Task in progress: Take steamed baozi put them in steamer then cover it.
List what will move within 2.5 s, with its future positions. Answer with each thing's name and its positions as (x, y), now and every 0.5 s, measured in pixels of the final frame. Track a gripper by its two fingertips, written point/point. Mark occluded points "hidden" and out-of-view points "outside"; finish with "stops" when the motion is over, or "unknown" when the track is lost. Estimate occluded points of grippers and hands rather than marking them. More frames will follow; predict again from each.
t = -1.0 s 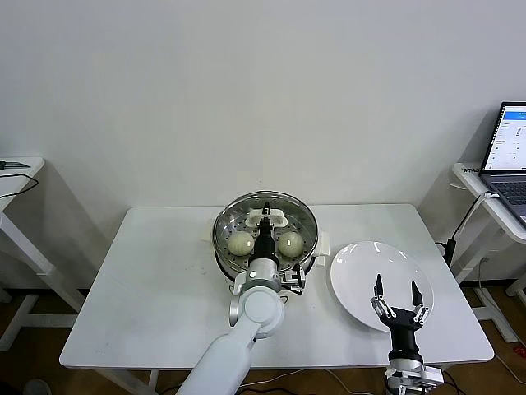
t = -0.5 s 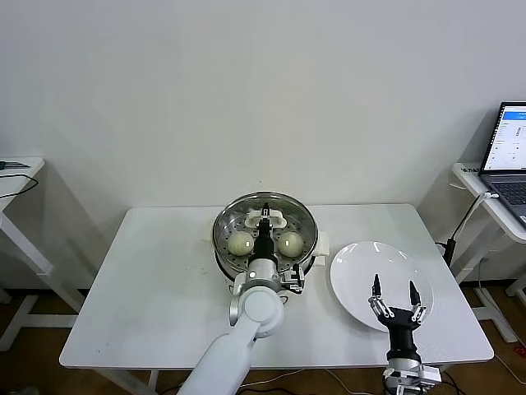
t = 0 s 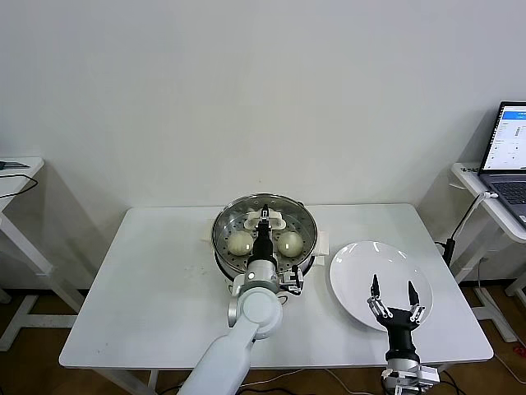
robot's left gripper: (266, 205)/(266, 208) (265, 206)/(265, 210) (261, 203)/(261, 220) (212, 207)/(229, 230) (144, 233)/(182, 248) (125, 249)/(166, 257)
robot's right gripper: (413, 284)/(379, 277) (413, 284)/(379, 278) (412, 284)/(378, 277) (412, 279)/(378, 274) (407, 268)/(372, 264) (401, 262)/(366, 260)

